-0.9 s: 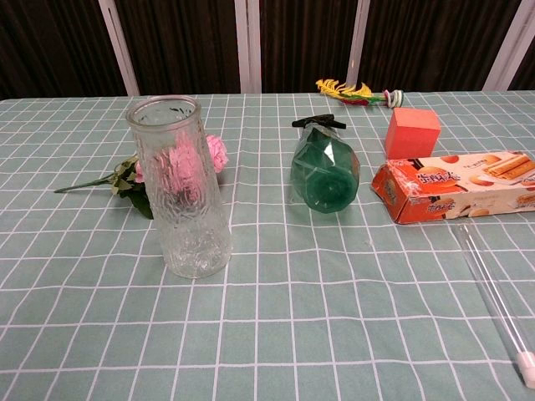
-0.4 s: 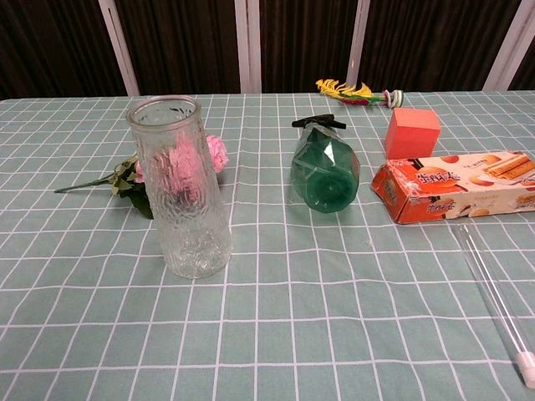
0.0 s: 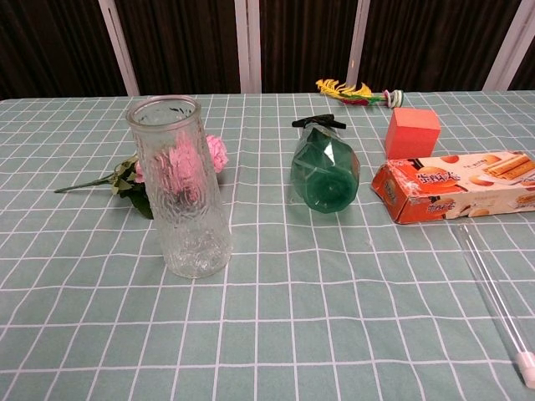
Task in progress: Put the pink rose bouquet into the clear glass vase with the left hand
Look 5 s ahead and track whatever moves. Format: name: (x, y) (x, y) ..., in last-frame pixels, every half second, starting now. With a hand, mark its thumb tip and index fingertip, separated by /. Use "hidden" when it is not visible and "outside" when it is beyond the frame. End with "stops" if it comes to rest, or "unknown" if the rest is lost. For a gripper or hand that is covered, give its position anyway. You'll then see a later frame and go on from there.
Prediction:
pink rose bouquet: (160, 173) (160, 173) (160, 173) (160, 173) (160, 173) (165, 170) (154, 150) (60, 52) hidden (113, 4) (125, 8)
left robot hand: outside outside (52, 160)/(71, 99) (115, 189)/(135, 134) (153, 211)/(171, 154) (171, 196)/(176, 152) (158, 165)/(164, 127) (60, 84)/(63, 40) outside outside outside

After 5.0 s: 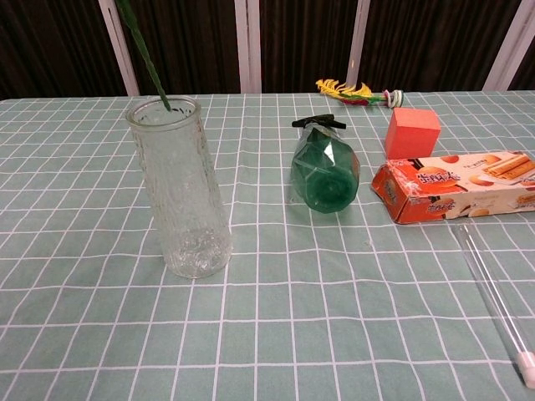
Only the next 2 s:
pink rose bouquet: (125, 8) (138, 21) (166, 63) (167, 67) (166, 68)
left robot hand: outside outside (179, 49)/(155, 29) (104, 7)/(88, 35) outside

